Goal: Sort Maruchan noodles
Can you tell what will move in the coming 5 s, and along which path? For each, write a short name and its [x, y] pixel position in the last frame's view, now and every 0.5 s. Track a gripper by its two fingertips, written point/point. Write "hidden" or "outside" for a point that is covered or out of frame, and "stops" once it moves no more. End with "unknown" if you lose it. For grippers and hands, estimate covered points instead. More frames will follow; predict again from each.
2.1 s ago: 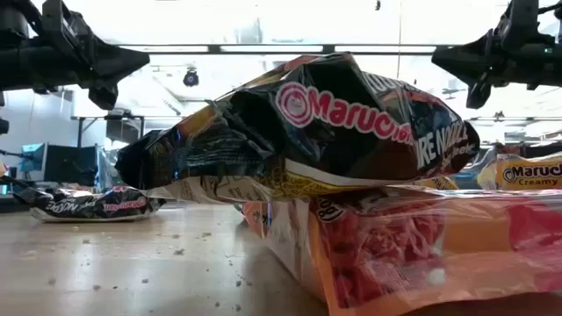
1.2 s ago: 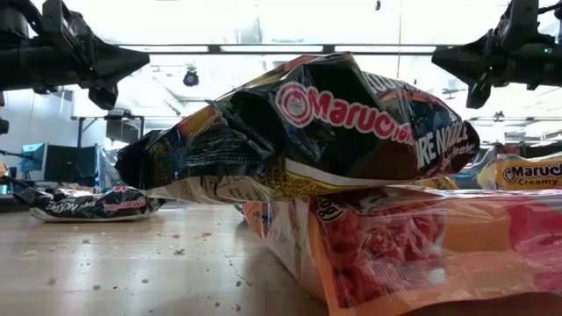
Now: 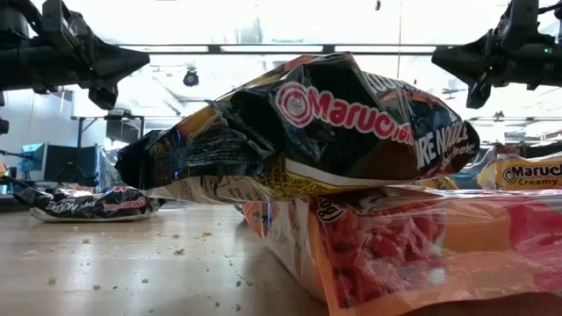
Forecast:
robot's left gripper: [149, 59]/[149, 59] [149, 59]/[149, 59] [149, 59]/[149, 59] [149, 59]/[149, 59] [149, 59]/[149, 59] [149, 59]/[149, 59] [150, 59]/[150, 59] [149, 55]/[149, 55] [148, 48]/[148, 48] [140, 27]/[140, 27] outside

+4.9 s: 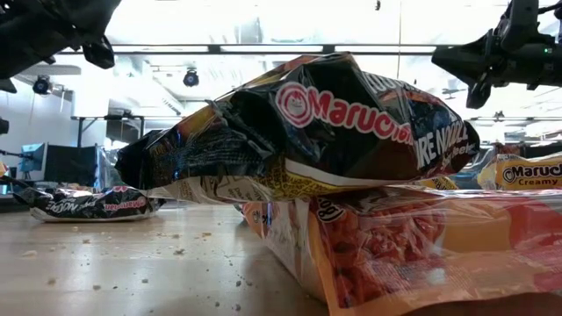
black Maruchan Fire Noodle packet: [92, 204] [92, 204] [92, 204] [92, 204] [92, 204] [92, 204] [91, 204] [85, 204] [87, 204] [111, 204] [129, 203]
robot's left gripper: outside [149, 18]/[149, 18] [155, 82]/[155, 82] [105, 140]/[105, 140] [55, 158]/[55, 158] [42, 165]/[42, 164] [26, 193]/[51, 183] [28, 206]/[70, 192] [20, 201]/[61, 193] [53, 215]/[93, 203] [77, 226]/[113, 212]

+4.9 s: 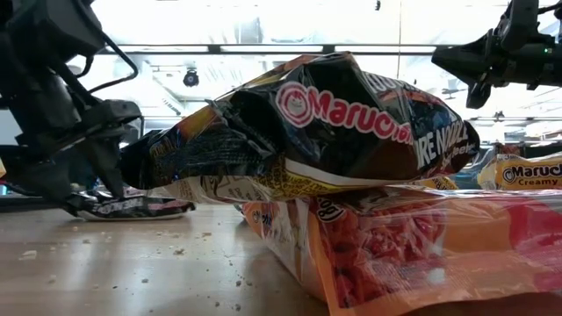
black Maruchan Fire Noodle packet: [128, 204] [130, 203] [132, 202] [136, 200] [142, 197] [157, 161] [172, 126] [141, 180] [129, 203] stops
robot's left gripper: [71, 224]/[108, 210] [88, 222]/[116, 210] [91, 210]/[106, 203] [100, 194]/[107, 189] [109, 180]/[110, 180] [122, 160]/[122, 160] [156, 102]/[156, 102] [160, 71]/[160, 71] [130, 107]/[130, 107] [115, 138]/[115, 138] [99, 140]/[99, 140]

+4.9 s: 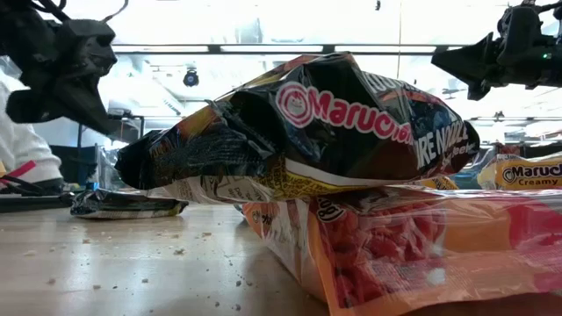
black Maruchan Fire Noodle packet: [129, 204] [129, 204] [129, 204] [129, 204] [129, 204] [129, 204] [129, 204] [133, 203] [140, 203] stops
robot's left gripper: [106, 134]/[106, 134] [76, 163]/[76, 163] [73, 174]/[73, 174] [81, 181]/[83, 180] [67, 188]/[83, 178] [57, 198]/[76, 189] [41, 214]/[61, 210] [69, 200]/[84, 198] [103, 197]/[115, 193] [168, 155]/[177, 142] [231, 161]/[241, 142]
robot's right gripper: [426, 75]/[426, 77] [425, 71]/[425, 73] [405, 63]/[405, 65] [378, 84]/[379, 87] [352, 78]/[358, 91] [308, 88]/[312, 102] [259, 104]/[265, 118] [231, 118]/[238, 131] [223, 130]/[229, 137] [257, 138]/[263, 146] [316, 134]/[319, 143]

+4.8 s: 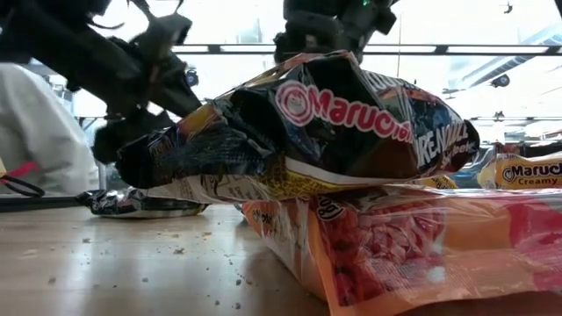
black Maruchan Fire Noodle packet: [144, 202] [134, 202] [124, 202] [123, 201] [126, 202] [126, 202] stops
robot's left gripper: [209, 150]/[219, 135] [250, 168]/[260, 147] [266, 171]/[276, 151] [270, 179]/[282, 159] [272, 183]/[288, 156] [263, 197]/[282, 168] [274, 189]/[292, 161] [272, 191]/[288, 169] stops
robot's right gripper: [293, 125]/[298, 134] [329, 157]/[332, 160] [315, 154]/[318, 158] [307, 169]/[309, 172] [303, 168]/[306, 171] [303, 168]/[306, 171] [300, 167]/[303, 170] [313, 156]/[316, 160] [363, 161]/[365, 163] [363, 151]/[367, 158] [354, 141]/[361, 161]

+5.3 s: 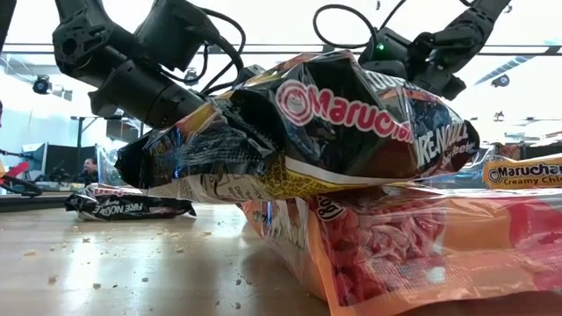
robot's left gripper: [274, 190]/[287, 172] [275, 188]/[288, 171] [289, 167]/[300, 149] [287, 172]/[303, 142] [284, 183]/[304, 143] [278, 194]/[300, 156] [290, 181]/[310, 144] [288, 183]/[303, 159] [293, 174]/[302, 157] [287, 135]/[294, 119] [253, 93]/[259, 81]
robot's right gripper: [355, 158]/[365, 182] [337, 167]/[347, 191] [335, 163]/[344, 188] [333, 165]/[342, 188] [330, 166]/[341, 189] [326, 187]/[337, 208] [320, 181]/[330, 203] [318, 170]/[328, 193] [324, 152]/[332, 176] [335, 121]/[342, 142] [340, 122]/[350, 135]

